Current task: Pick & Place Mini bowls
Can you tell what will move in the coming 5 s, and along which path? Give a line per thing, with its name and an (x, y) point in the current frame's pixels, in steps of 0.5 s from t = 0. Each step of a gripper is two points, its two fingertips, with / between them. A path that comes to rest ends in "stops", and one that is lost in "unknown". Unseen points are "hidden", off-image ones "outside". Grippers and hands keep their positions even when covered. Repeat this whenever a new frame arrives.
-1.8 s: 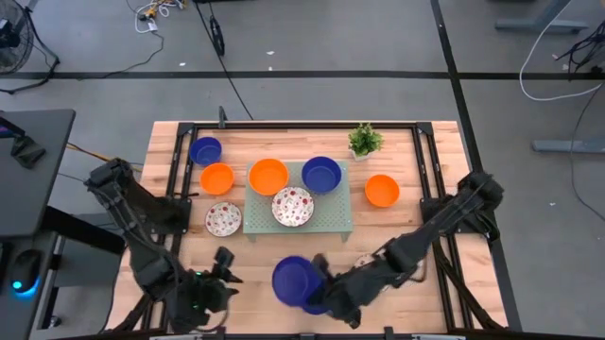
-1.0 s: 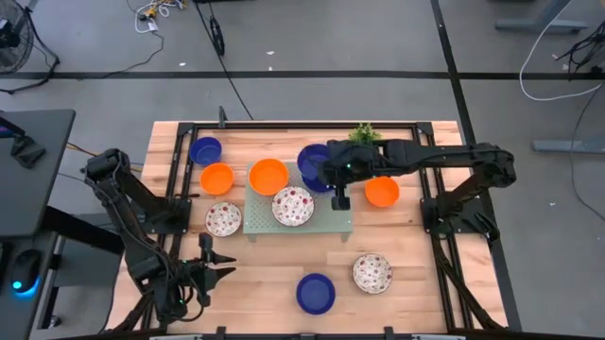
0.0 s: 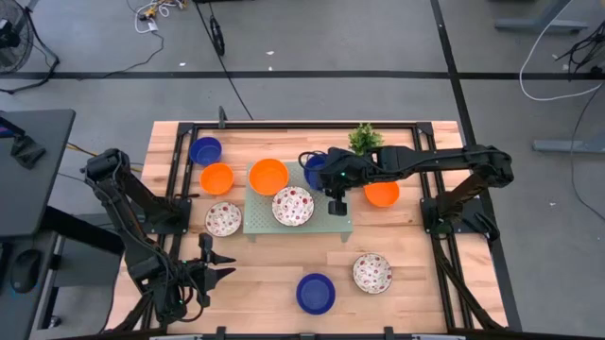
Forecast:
orange bowl: (216, 178) (216, 178) (216, 178) (216, 178) (216, 178) (216, 178) (215, 178) (213, 177) (212, 169) (224, 160) (250, 165)
robot's left gripper: (236, 260)/(235, 268) (236, 261)/(235, 269) (236, 260)/(235, 269) (216, 201)/(222, 208) (218, 185)/(227, 196) (222, 181)/(230, 188) (219, 182)/(227, 189) (222, 184)/(225, 187) (221, 183)/(221, 183) (229, 164)/(229, 164) (253, 190)/(253, 190)
robot's right gripper: (317, 189)/(317, 184) (346, 166)/(348, 161) (356, 194)/(356, 193) (342, 265)/(342, 265) stops

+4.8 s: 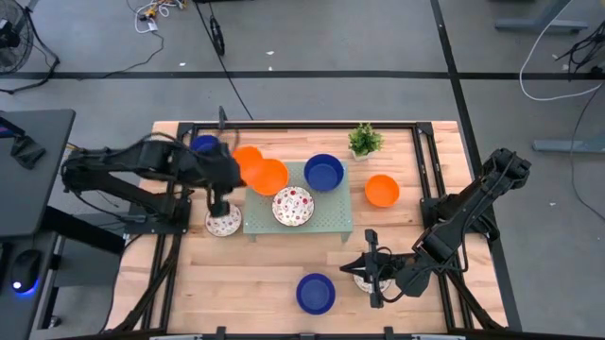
orange bowl: (245, 163) (257, 167) (268, 169) (269, 168) (270, 169) stops
robot's left gripper: (246, 183)/(246, 183) (259, 195)/(259, 196) (265, 188)/(265, 189) (265, 183)/(265, 184) (265, 186)/(265, 187) (267, 183)/(266, 189) (266, 187)/(265, 189) (266, 184)/(265, 189) (258, 182)/(256, 189) (237, 210)/(237, 211) (244, 242)/(243, 242)
robot's right gripper: (340, 270)/(340, 269) (340, 270)/(340, 269) (340, 270)/(340, 269) (340, 270)/(340, 269) (340, 270)/(340, 269) (340, 270)/(340, 269) (341, 270)/(341, 270) (341, 270)/(341, 270) (340, 271)/(340, 270) (335, 286)/(335, 285) (325, 317)/(321, 308)

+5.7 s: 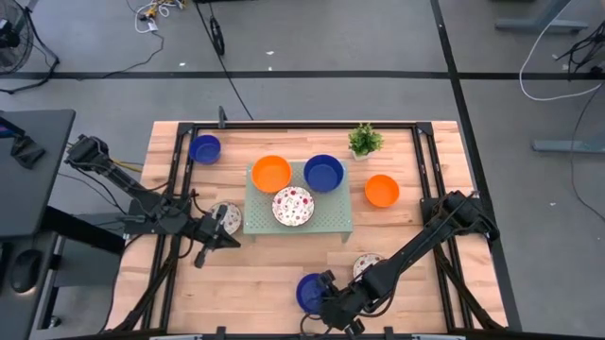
blue bowl: (316, 294) (316, 294) (312, 294) (308, 295) (307, 225) (316, 172) (321, 169) stops
robot's right gripper: (327, 315)/(322, 306) (329, 312)/(324, 305) (326, 310)/(325, 308) (324, 316)/(324, 315) (308, 248)/(308, 248) (319, 190)/(319, 190) (325, 186)/(325, 185) (325, 187)/(325, 185) (324, 189)/(324, 181) (321, 190)/(321, 187) (340, 249)/(340, 249)

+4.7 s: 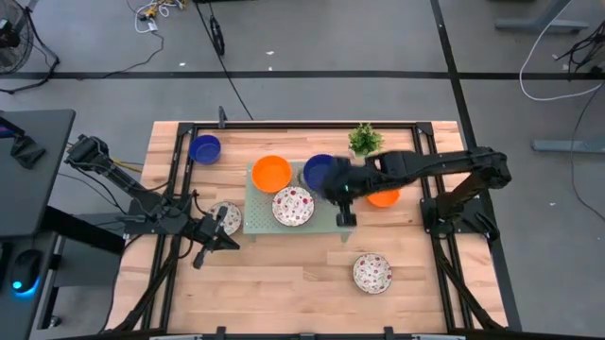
white floral dish: (372, 274) (372, 274) (372, 274) (372, 273) (365, 274) (350, 278) (335, 282) (332, 281) (330, 280) stops
robot's right gripper: (324, 199)/(324, 198) (360, 277)/(360, 276) (373, 300)/(371, 285) (371, 299)/(369, 286) (368, 290)/(367, 285) (361, 299)/(360, 298) (342, 299)/(342, 299) (338, 300)/(338, 299) (337, 298)/(333, 290) stops

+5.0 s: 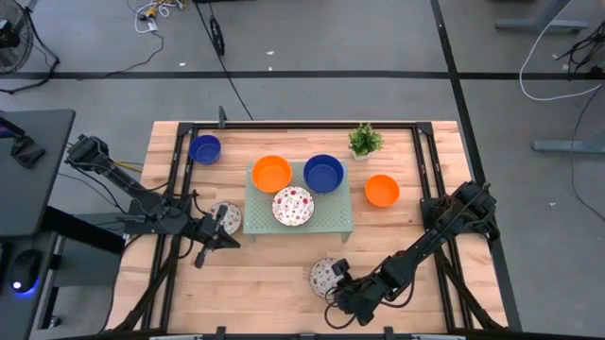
white floral dish: (328, 279) (315, 288) (283, 226) (290, 208) (292, 204) stops
robot's right gripper: (334, 298)/(332, 292) (322, 306)/(322, 306) (290, 247)/(290, 246) (293, 225)/(293, 224) (295, 220)/(295, 219) (295, 222)/(294, 219) (296, 227)/(294, 216) (301, 221)/(301, 220) (297, 224)/(296, 223) (305, 285)/(305, 285) (318, 311)/(318, 311)

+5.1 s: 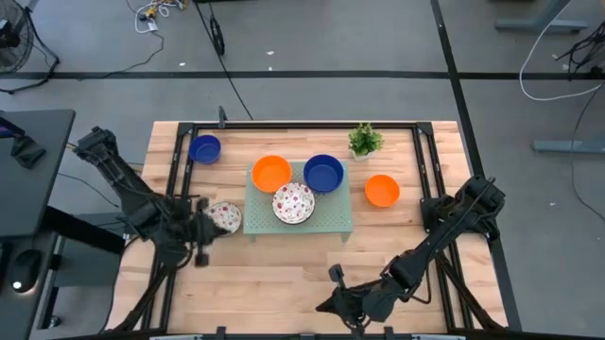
blue bowl: (205, 149) (205, 149) (205, 149) (205, 149) (206, 150) (206, 150) (207, 151) (213, 147) (222, 141) (231, 136) (262, 143)
robot's left gripper: (232, 234)/(232, 234) (204, 175)/(209, 179) (201, 160)/(211, 167) (210, 152)/(219, 157) (215, 154)/(223, 159) (214, 152)/(222, 156) (215, 152)/(222, 156) (218, 153)/(219, 153) (216, 156)/(217, 156) (227, 146)/(227, 146) (287, 171)/(287, 171)
robot's right gripper: (316, 309)/(316, 309) (315, 306)/(314, 305) (315, 305)/(315, 305) (315, 305)/(315, 305) (315, 305)/(315, 304) (316, 304)/(316, 304) (316, 304)/(316, 304) (316, 304)/(316, 304) (316, 304)/(316, 303) (325, 306)/(325, 306) (340, 310)/(340, 310)

